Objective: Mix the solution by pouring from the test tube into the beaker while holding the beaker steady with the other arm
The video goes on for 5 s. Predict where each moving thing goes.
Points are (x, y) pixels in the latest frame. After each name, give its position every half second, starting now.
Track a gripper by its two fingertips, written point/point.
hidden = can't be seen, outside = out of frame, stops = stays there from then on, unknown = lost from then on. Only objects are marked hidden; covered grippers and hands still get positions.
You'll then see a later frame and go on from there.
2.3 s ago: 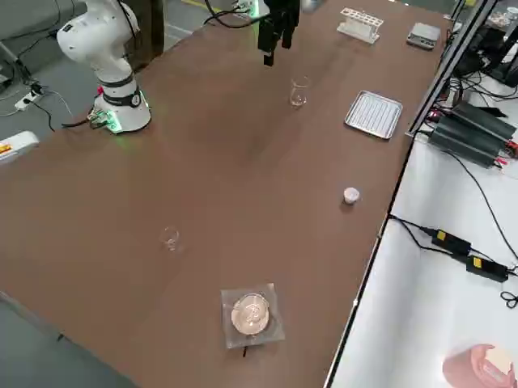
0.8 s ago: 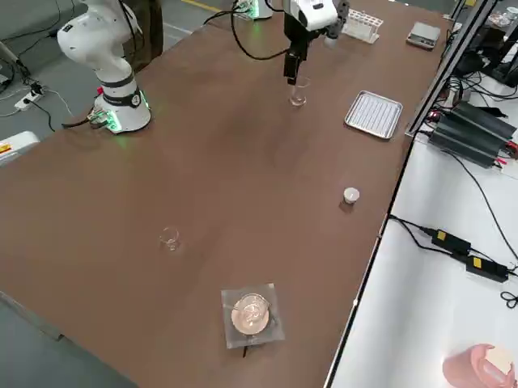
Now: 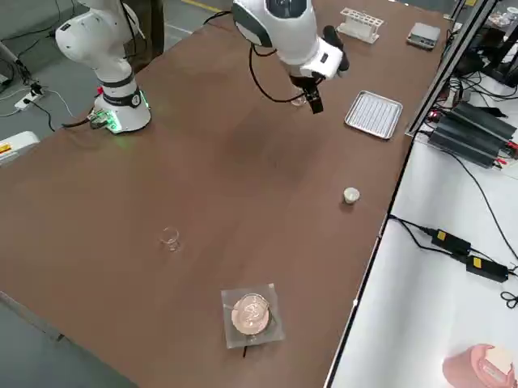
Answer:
robot's left gripper: outside outside outside outside (363, 0)/(376, 7) (362, 4)/(373, 8) (361, 5)/(370, 9) (361, 6)/(370, 9) (363, 6)/(368, 8) stops
robot's right gripper: (315, 109)/(305, 84) (314, 117)/(296, 98) (318, 105)/(299, 89) (311, 104)/(291, 92) (303, 110)/(284, 100) (299, 107)/(281, 97) (300, 99)/(283, 91) (303, 101)/(286, 92) (305, 104)/(288, 95) (302, 104)/(285, 94) (301, 101)/(284, 92)

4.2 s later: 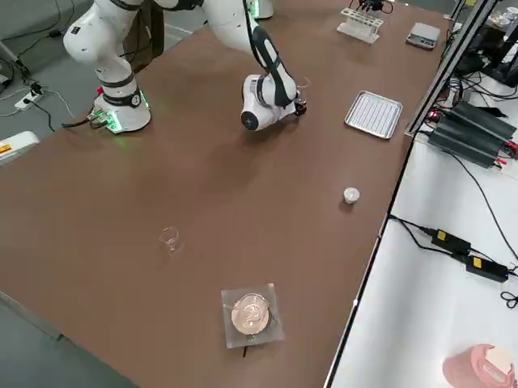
clear test tube: (361, 21) (361, 18) (362, 15) (363, 10) (364, 6) (366, 3) (368, 2) (370, 4) (372, 7) (370, 13) (368, 19)
robot's left gripper: (363, 6)/(367, 7) (363, 5)/(367, 6) (365, 0)/(369, 2) outside outside outside outside outside outside outside (368, 5)/(372, 7)

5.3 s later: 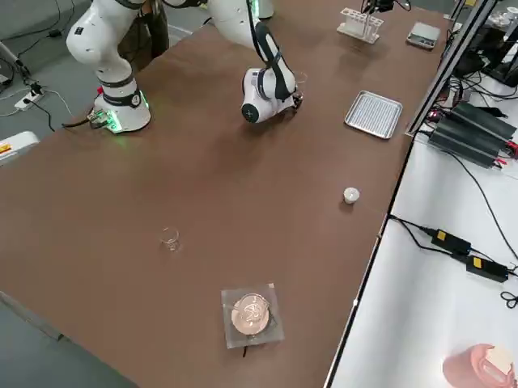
clear test tube: (367, 23) (357, 29) (348, 35) (338, 40) (328, 44) (324, 44) (322, 47) (321, 50) (319, 53) (316, 55) (315, 58)
robot's left gripper: (366, 7)/(370, 9) (364, 16)/(367, 18) (348, 27)/(352, 29) (334, 25)/(338, 27) (320, 30)/(323, 33) (318, 31)/(321, 33) (315, 37)/(319, 39) (315, 43)/(319, 46) (314, 48)/(317, 51) (311, 51)/(315, 54) (309, 54)/(313, 56)

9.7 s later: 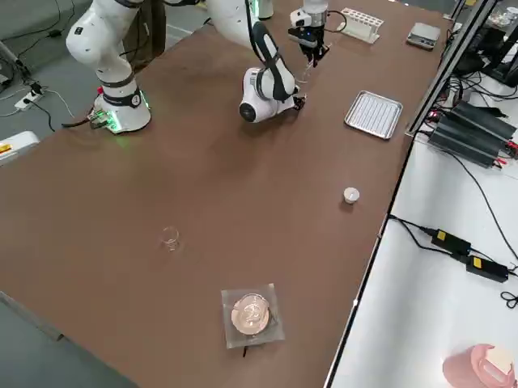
clear test tube: (317, 58) (318, 57) (319, 56) (320, 56) (319, 57) (318, 57) (320, 54) (340, 42) (360, 31) (377, 20) (378, 12)
robot's left gripper: (312, 63)/(315, 65) (314, 61)/(318, 62) (314, 60)/(318, 62) (314, 60)/(317, 62) (310, 62)/(314, 63) (313, 63)/(317, 64) (310, 62)/(314, 64) (330, 50)/(334, 52) (358, 29)/(363, 31) (375, 14)/(379, 15) (372, 3)/(375, 5)

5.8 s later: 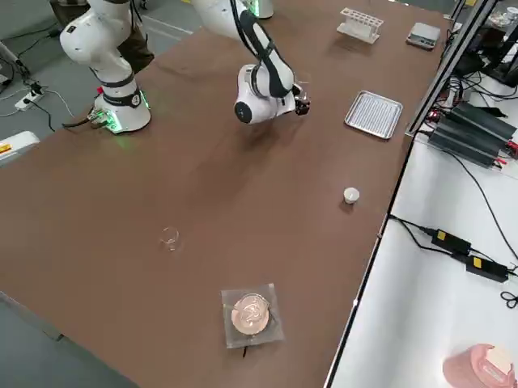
robot's right gripper: (307, 103)/(291, 91) (304, 110)/(288, 96) (314, 113)/(298, 97) (323, 121)/(308, 104) (330, 121)/(319, 103) (334, 104)/(332, 82) (316, 105)/(320, 83) (308, 112)/(316, 89) (292, 90)/(304, 69) (263, 64)/(279, 46) (260, 80)/(277, 62)

